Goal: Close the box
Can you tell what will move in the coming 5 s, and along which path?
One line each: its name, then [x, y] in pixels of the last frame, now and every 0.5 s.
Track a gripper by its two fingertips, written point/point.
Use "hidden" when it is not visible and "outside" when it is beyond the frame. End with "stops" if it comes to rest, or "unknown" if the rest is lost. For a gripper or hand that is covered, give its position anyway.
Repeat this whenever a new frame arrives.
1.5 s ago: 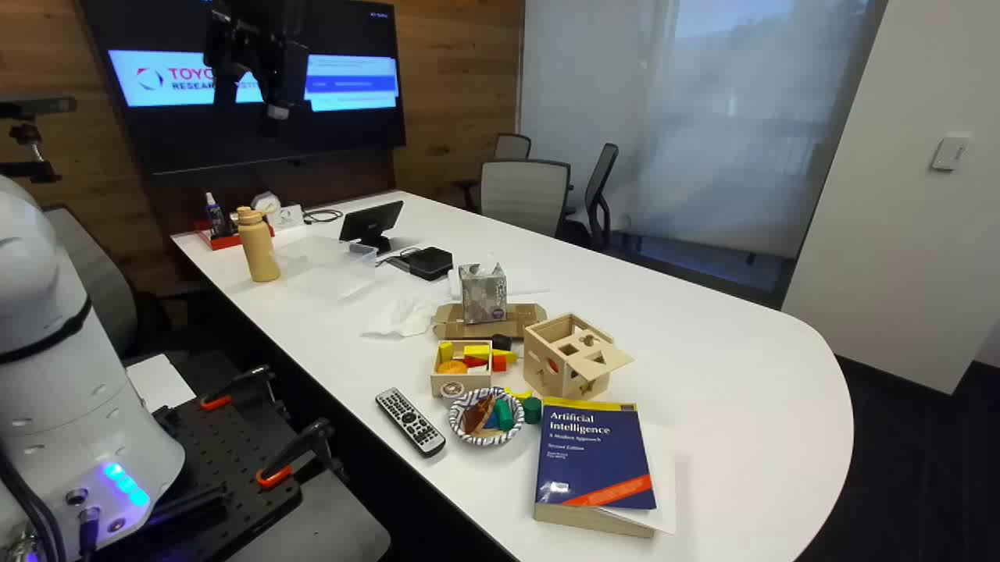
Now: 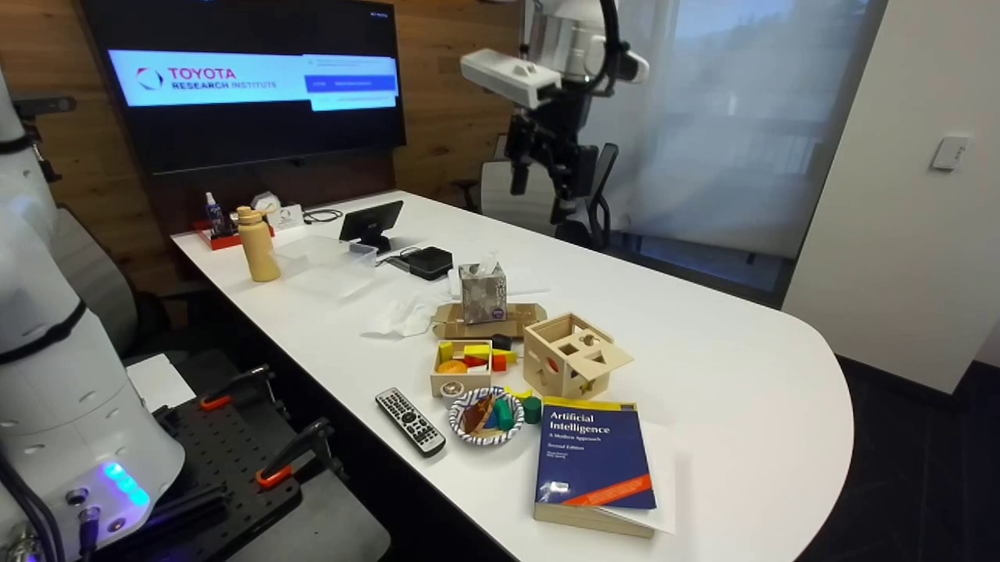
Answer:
gripper: [560, 224]/[522, 197] [626, 328]/[595, 293] [638, 368]/[613, 332] [631, 386]/[609, 351] [628, 399]/[609, 363] [635, 408]/[619, 373] [632, 411]/[618, 377] [629, 406]/[615, 372] [622, 392]/[607, 361] [628, 392]/[613, 360] [630, 398]/[616, 366]

